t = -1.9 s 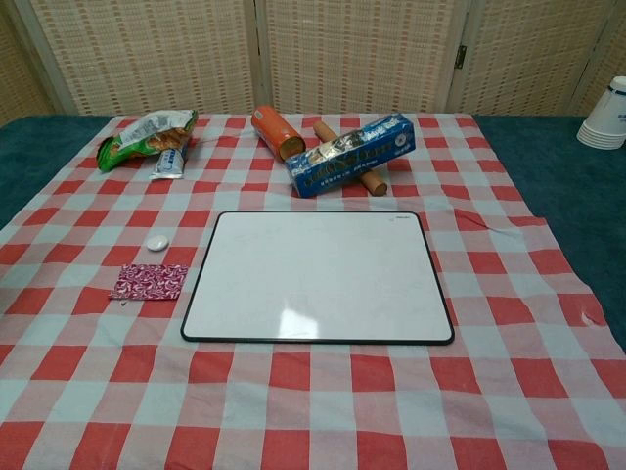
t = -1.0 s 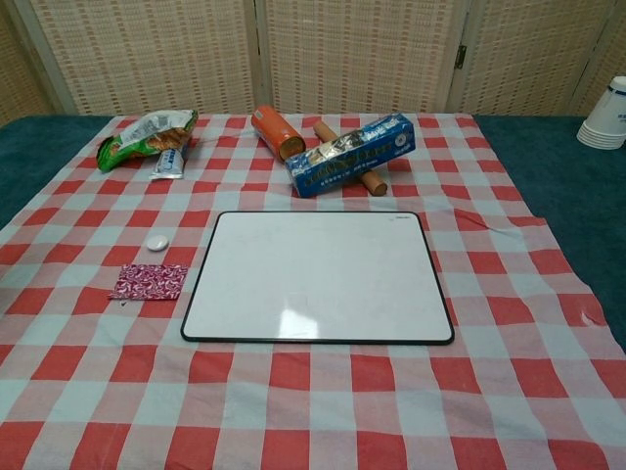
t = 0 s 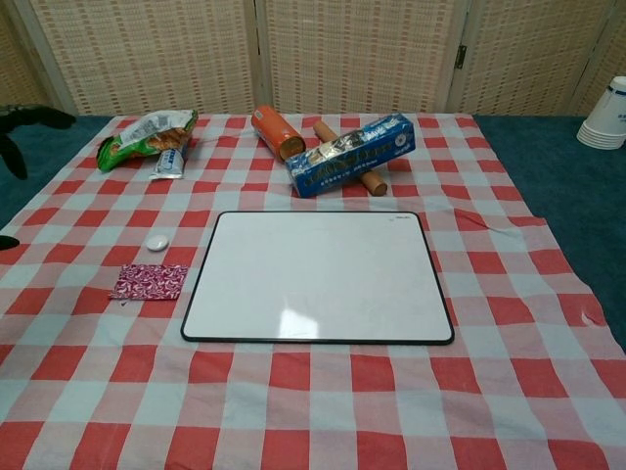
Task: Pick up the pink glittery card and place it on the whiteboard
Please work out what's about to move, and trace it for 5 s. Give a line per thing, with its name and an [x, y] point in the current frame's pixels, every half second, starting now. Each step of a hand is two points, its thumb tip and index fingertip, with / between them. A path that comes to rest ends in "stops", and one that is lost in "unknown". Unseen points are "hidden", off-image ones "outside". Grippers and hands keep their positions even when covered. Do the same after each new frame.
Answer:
five-fingered robot hand: [18, 242]/[74, 120] [75, 273]/[123, 205] [127, 285]/[164, 238] [132, 301]/[164, 254] [136, 296]/[161, 250] [145, 297]/[168, 250] [146, 295]/[166, 249] [144, 299]/[162, 256] [145, 303]/[163, 262] [145, 303]/[160, 264] [144, 299]/[156, 262]

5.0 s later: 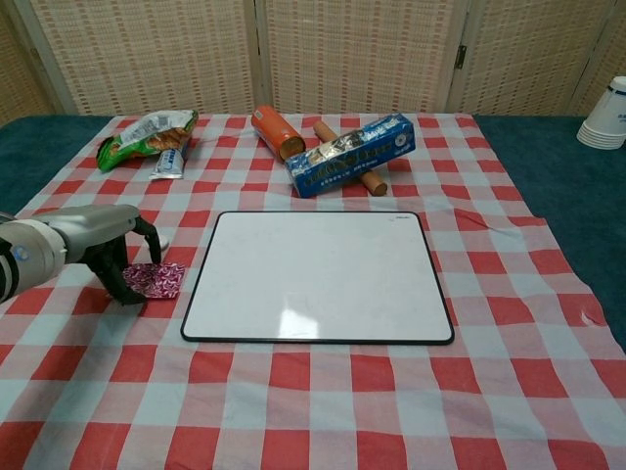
pink glittery card: [148, 280] [175, 259] [261, 259] [289, 254] [292, 265] stops
round white magnet: [158, 242] [158, 242] hidden hidden hidden [158, 242] [158, 242] [158, 242] [158, 242] [160, 241] [175, 232]
five-fingered robot hand: [144, 299]/[156, 262] [170, 279]/[184, 242] [259, 280]/[269, 242] [292, 272]/[297, 237] [271, 252]/[278, 202] [200, 241]/[207, 210] [165, 246]/[171, 223] [156, 249]/[162, 230] [158, 252]/[162, 233] [161, 252]/[163, 234] [176, 243]/[179, 224]

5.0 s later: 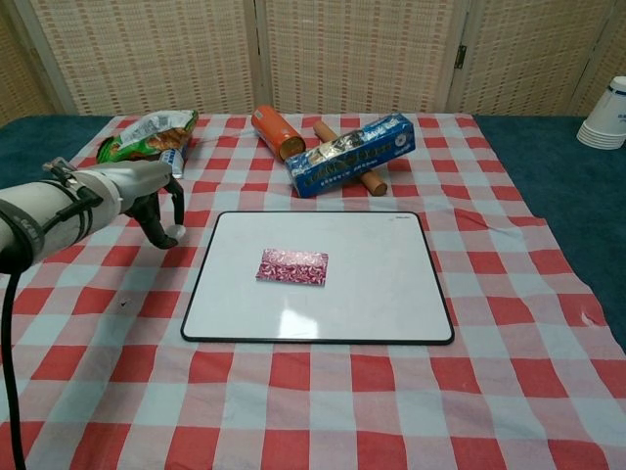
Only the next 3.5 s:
round white magnet: [175, 232] [255, 242] [290, 249] [304, 256] stops
five-fingered robot hand: [176, 243]/[179, 224] [255, 256]/[259, 233] [290, 262]/[292, 240] [304, 269]/[306, 247] [297, 267]/[301, 238] [203, 208]/[205, 149] [146, 172]/[148, 96] outside

